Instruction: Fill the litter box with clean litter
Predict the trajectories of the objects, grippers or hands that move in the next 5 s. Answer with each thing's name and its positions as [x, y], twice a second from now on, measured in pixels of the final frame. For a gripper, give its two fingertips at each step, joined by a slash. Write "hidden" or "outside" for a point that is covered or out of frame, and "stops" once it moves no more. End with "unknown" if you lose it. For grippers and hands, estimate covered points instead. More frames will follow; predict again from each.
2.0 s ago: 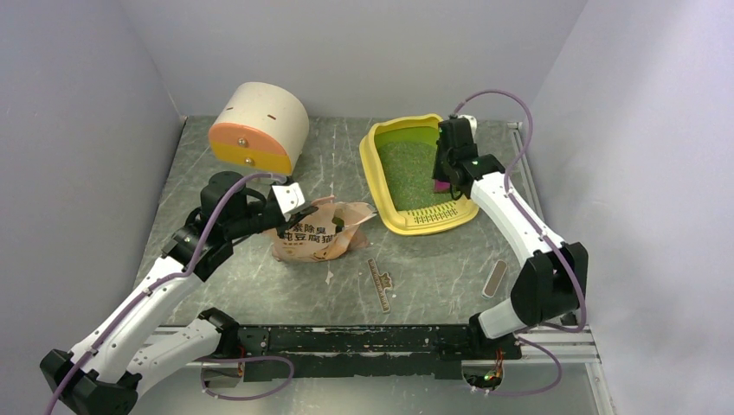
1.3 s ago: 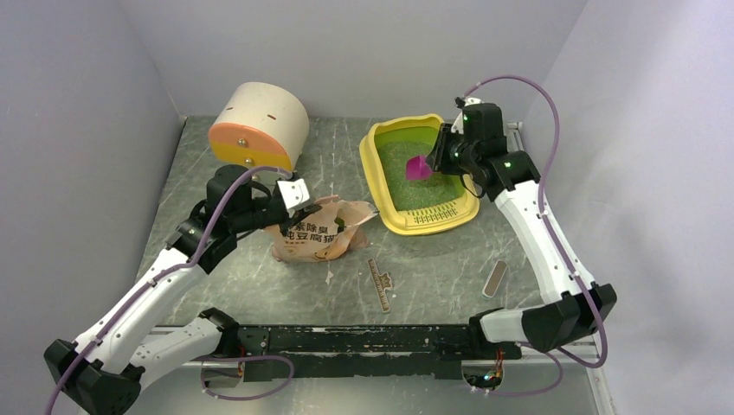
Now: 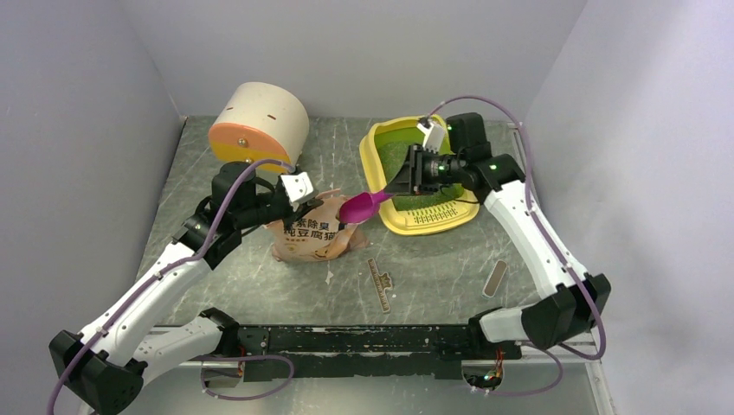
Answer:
magenta plastic scoop: [368, 203] [349, 214] [341, 217] [334, 219] [326, 222] [326, 222] [329, 221] [333, 219] [333, 219] [332, 218] [344, 208]
robot's left gripper: [322, 200]/[323, 201] [323, 201]/[323, 201] [325, 199]/[325, 199] [326, 202]/[326, 203] [327, 205]/[327, 205] [340, 197]/[340, 197] [346, 192]/[347, 192] [343, 194]/[344, 195] [347, 195]/[347, 196] [352, 188]/[353, 188] [345, 188]/[346, 189]
robot's right gripper: [385, 191]/[391, 192] [350, 208]/[357, 208] [341, 211]/[347, 211] [331, 218]/[337, 219] [324, 228]/[329, 230] [320, 227]/[323, 230] [329, 211]/[334, 214] [328, 215]/[334, 216] [322, 223]/[327, 226] [329, 215]/[332, 220] [352, 197]/[353, 202]

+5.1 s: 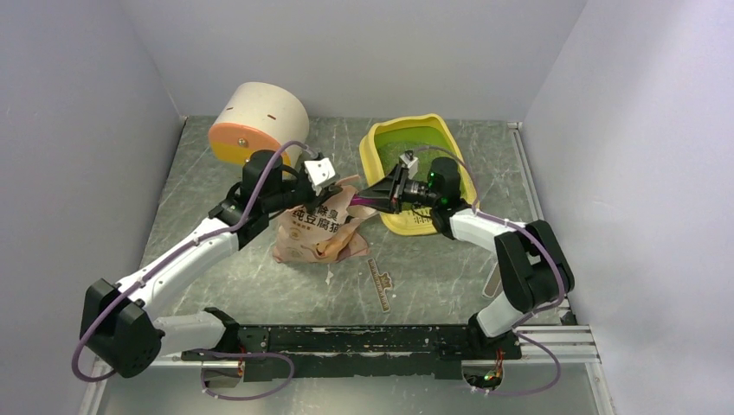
magenta plastic scoop: [347, 205] [353, 206] [359, 208] [364, 209] [369, 210] [375, 208] [381, 206] [391, 197] [408, 182] [423, 167] [434, 156]
robot's left gripper: [343, 188]/[343, 189] [335, 188]/[335, 188] [331, 198]/[331, 199] stops
robot's right gripper: [359, 195]/[359, 199] [381, 200]/[382, 204] [385, 201]/[386, 206] [374, 207]/[375, 212] [391, 202]/[391, 207] [402, 203]/[402, 208] [413, 200]/[412, 205] [425, 193]/[424, 198] [439, 183]/[438, 188] [456, 171]/[455, 177] [469, 162]/[469, 169]

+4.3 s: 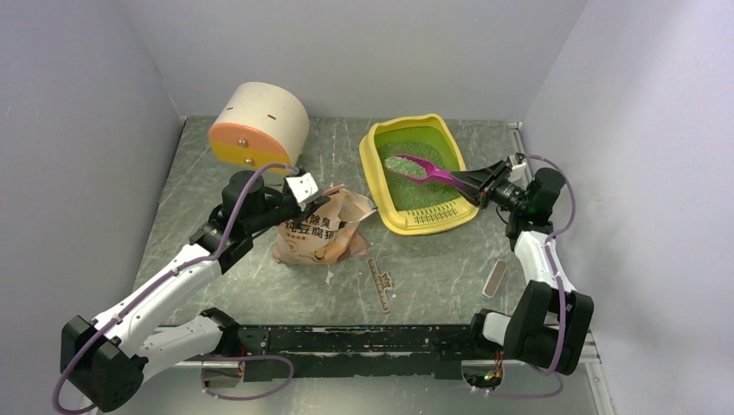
magenta plastic scoop: [420, 171] [430, 159] [441, 148] [446, 148] [443, 166] [440, 184] [437, 192] [435, 179] [432, 166] [423, 166] [411, 169]
robot's right gripper: [451, 174]/[450, 179] [469, 165]/[469, 171] [458, 147]/[460, 154] [458, 143]/[460, 150] [453, 145]/[456, 151] [458, 169]/[463, 175] [447, 198]/[453, 203] [435, 162]/[443, 164] [427, 156]/[434, 158] [431, 149]/[439, 151] [429, 160]/[436, 162]

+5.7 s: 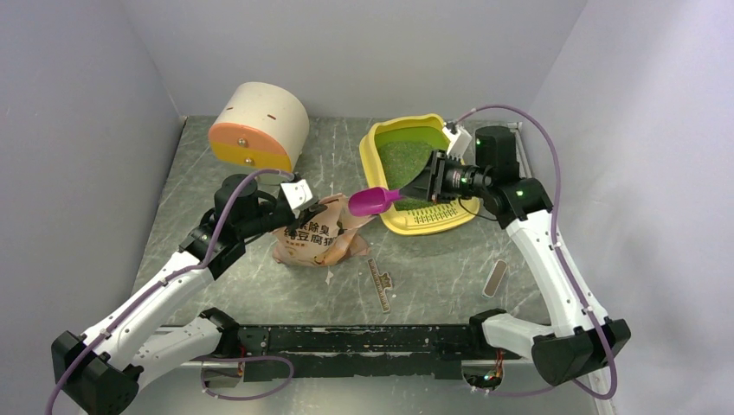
magenta plastic scoop: [377, 199] [362, 210] [350, 218] [347, 218] [344, 219] [338, 219] [333, 219] [328, 218] [327, 216] [334, 213] [347, 205]
tan printed litter bag: [322, 233] [322, 233] [322, 233] [322, 232] [321, 232] [318, 232] [316, 232] [311, 230] [309, 227] [315, 225] [323, 224]
robot's left gripper: [327, 206]/[327, 206] [327, 205]/[327, 206] [327, 205]/[327, 206] [322, 205]/[327, 217] [312, 212]/[315, 218] [316, 217]/[316, 218] [318, 214]/[318, 215] [323, 203]/[323, 203] [327, 193]/[327, 193] [319, 193]/[319, 194] [311, 196]/[312, 197]
robot's right gripper: [401, 192]/[406, 193] [372, 205]/[378, 206] [351, 214]/[357, 213] [343, 218]/[350, 218] [341, 220]/[347, 220] [331, 221]/[337, 221] [323, 228]/[329, 229] [318, 225]/[322, 228] [320, 215]/[322, 219] [333, 205]/[334, 209] [360, 197]/[361, 201]

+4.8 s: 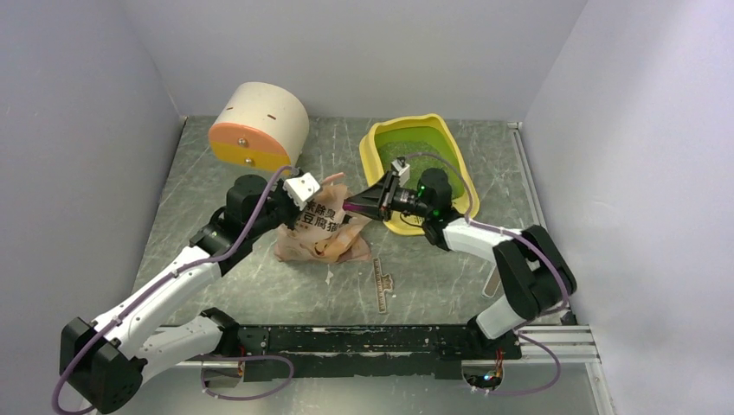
magenta plastic scoop: [341, 207] [359, 201] [365, 202] [362, 204] [367, 202] [373, 200] [379, 198] [393, 188] [416, 174] [439, 167] [445, 170]
robot's right gripper: [347, 200]/[348, 205] [378, 192]/[379, 197] [381, 195]/[382, 200] [379, 201]/[379, 206] [393, 195]/[393, 200] [404, 195]/[403, 200] [411, 194]/[411, 199] [426, 187]/[425, 192] [449, 175]/[447, 180] [464, 169]/[464, 174] [467, 184]/[469, 190]

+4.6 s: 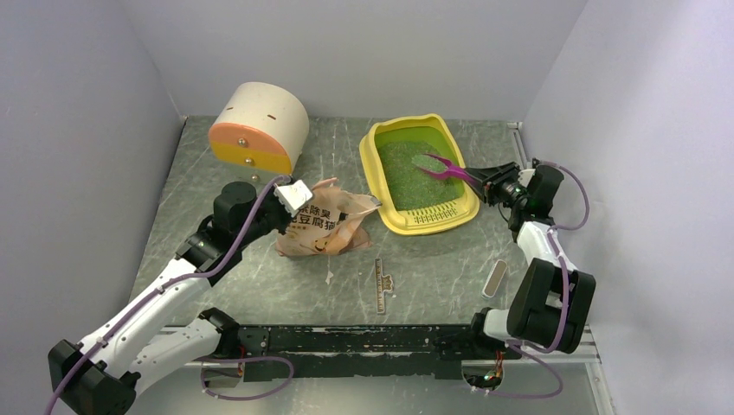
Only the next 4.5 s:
magenta plastic scoop: [443, 169] [446, 170] [450, 176] [453, 188] [451, 189] [435, 171] [415, 160] [416, 146] [402, 144] [417, 145]
robot's right gripper: [466, 170]/[466, 176] [467, 185]/[470, 191] [458, 164]/[461, 170] [457, 184]/[461, 189] [475, 182]/[481, 187] [439, 164]/[446, 167] [416, 160]/[423, 162] [420, 136]/[427, 139] [401, 144]/[407, 147] [413, 141]/[419, 144]

